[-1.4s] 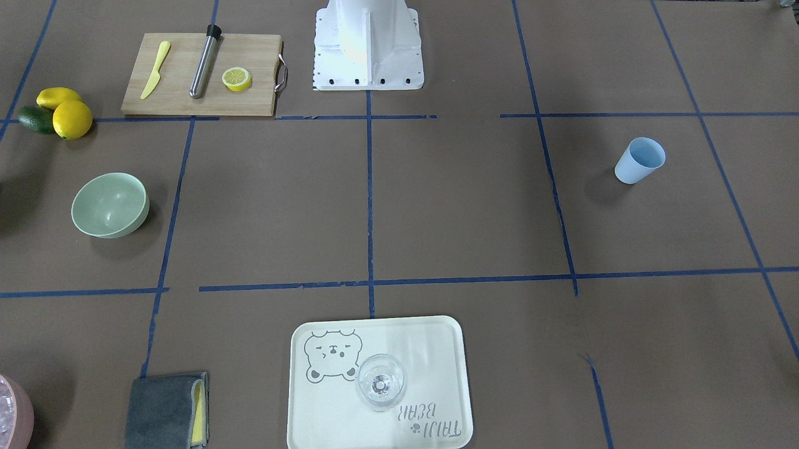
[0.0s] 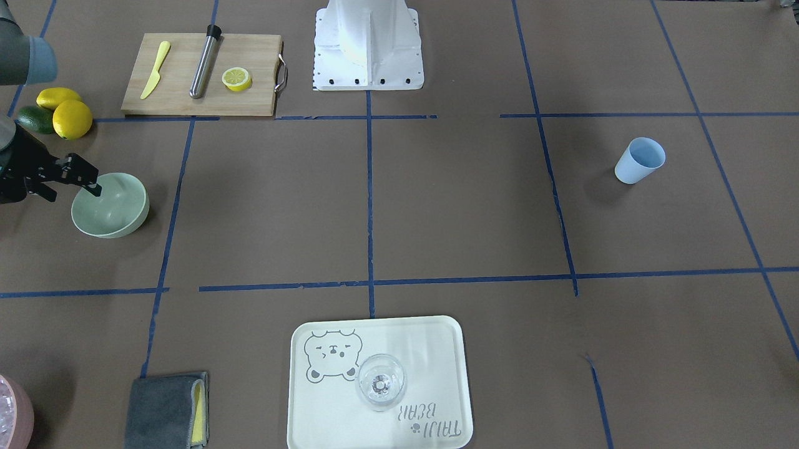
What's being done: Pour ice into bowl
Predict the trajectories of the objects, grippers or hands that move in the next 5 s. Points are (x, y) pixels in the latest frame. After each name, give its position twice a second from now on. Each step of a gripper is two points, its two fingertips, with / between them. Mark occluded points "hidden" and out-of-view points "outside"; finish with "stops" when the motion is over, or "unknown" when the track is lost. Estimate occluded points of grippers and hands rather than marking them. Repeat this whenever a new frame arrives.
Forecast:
green bowl: (110, 206) (110, 206) (112, 205) (150, 188) (192, 174) (268, 177) (344, 180) (396, 183) (402, 187) (407, 190) (411, 192)
robot's left gripper: outside outside outside outside outside outside outside outside outside outside outside/(778, 157)
robot's right gripper: (98, 192)/(55, 197) (106, 202)/(64, 205) (108, 209)/(84, 211) (107, 202)/(104, 202) (173, 181)/(171, 182) (294, 165)/(291, 165) (351, 173)/(349, 172) (370, 186)/(368, 186) (384, 187)/(381, 187) (393, 189)/(381, 187) (351, 186)/(314, 176)

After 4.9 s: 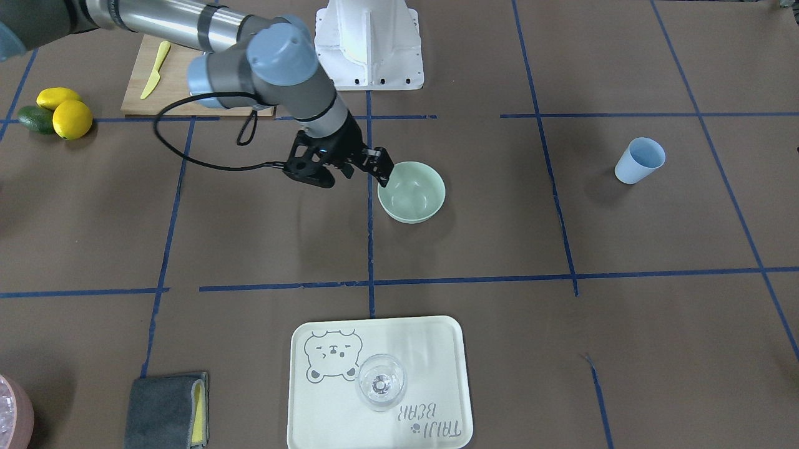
robot's left gripper: outside (757, 174)/(712, 162) (710, 144)/(671, 133) (692, 134)/(655, 132) (670, 132)/(634, 133) (652, 130)/(615, 133) (637, 132)/(601, 137) (650, 140)/(615, 146) (652, 149)/(617, 154) (663, 157)/(627, 163) (667, 161)/(631, 168)
robot's right gripper: (381, 185)/(351, 178) (241, 186)/(204, 179) (109, 184)/(68, 182) (72, 176)/(29, 174) (72, 171)/(29, 170) (74, 169)/(32, 168) (76, 171)/(34, 170) stops

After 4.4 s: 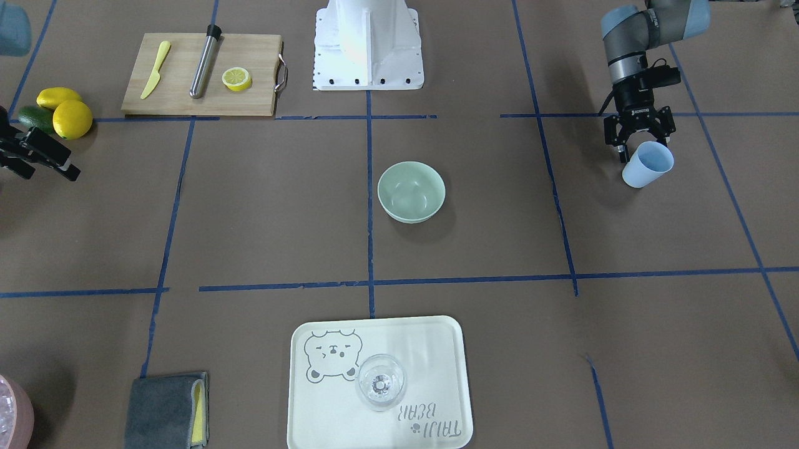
light blue cup: (648, 165) (649, 167) (650, 170) (652, 171) (656, 172) (647, 172) (605, 170) (562, 168) (521, 163) (481, 157) (462, 158)
robot's left gripper: (663, 156)/(627, 162) (666, 160)/(630, 168) (663, 168)/(626, 176) (675, 175)/(639, 185) (677, 179)/(645, 188) (677, 181)/(647, 188) (650, 183)/(616, 185) (584, 184)/(549, 184) (536, 178)/(501, 179) (497, 169)/(465, 172) (469, 169)/(446, 175)

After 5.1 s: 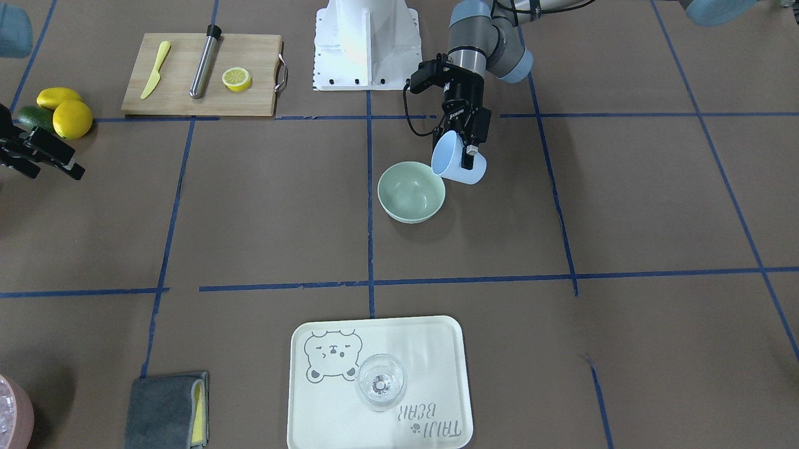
light blue cup: (458, 158) (455, 161) (451, 164) (449, 168) (448, 171) (452, 171) (462, 170) (496, 162) (544, 159) (593, 156) (634, 154)
robot's left gripper: (467, 169)/(446, 176) (460, 170)/(449, 178) (448, 175)/(446, 182) (441, 176)/(448, 184) (437, 179)/(451, 186) (439, 180)/(453, 187) (456, 180)/(453, 188) (514, 174)/(483, 179) (570, 166)/(533, 169) (616, 167)/(579, 169) (650, 170)/(613, 170)

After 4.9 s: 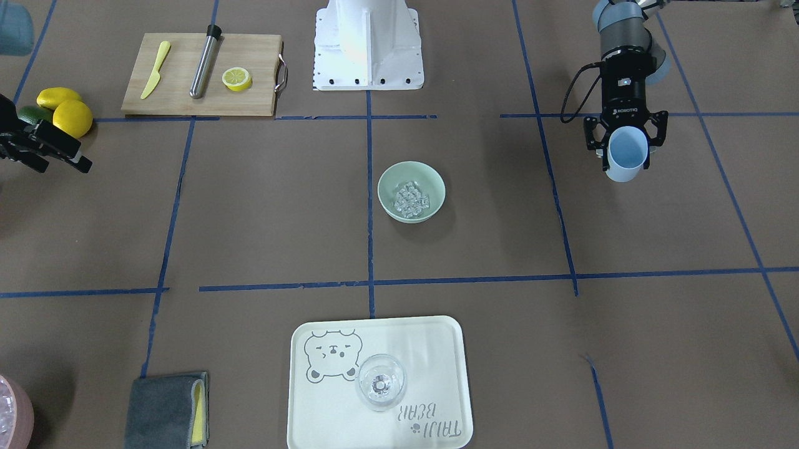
light blue cup: (627, 153) (651, 157) (655, 163) (657, 169) (658, 174) stops
robot's left gripper: (644, 168)/(607, 169) (666, 173)/(632, 172) (689, 178)/(658, 178) (679, 185)/(649, 184) (675, 190)/(645, 190) (674, 193)/(644, 193) (673, 193)/(644, 193) (674, 194)/(645, 194) (676, 193)/(644, 194) (681, 189)/(638, 189) (680, 180)/(638, 177)

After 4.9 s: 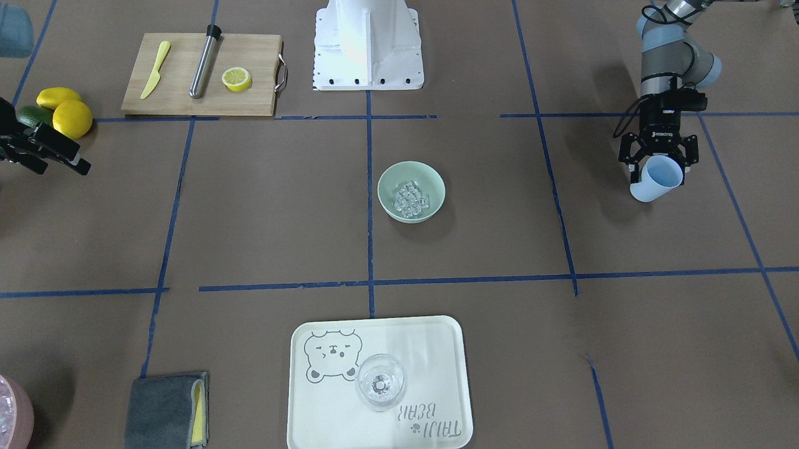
green bowl: (411, 192) (411, 192) (411, 192) (411, 192) (411, 192) (411, 192) (411, 192) (411, 192) (411, 192) (390, 192) (359, 191)
ice cubes: (411, 200) (411, 200) (411, 200) (411, 200) (411, 200) (411, 200) (411, 200) (411, 200) (411, 200) (391, 200) (362, 200)
robot's left gripper: (678, 185)/(636, 183) (676, 171)/(634, 166) (676, 159)/(635, 151) (690, 147)/(650, 135) (736, 162)/(691, 148) (755, 178)/(710, 164) (768, 187)/(721, 176) stops
robot's right gripper: (87, 171)/(47, 170) (87, 170)/(47, 169) (88, 168)/(47, 168) (107, 163)/(68, 162) (208, 161)/(168, 161) (326, 156)/(287, 153) (385, 175)/(347, 168) (396, 190)/(359, 181) (396, 194)/(363, 186) (387, 193)/(377, 191) (361, 189)/(360, 189)

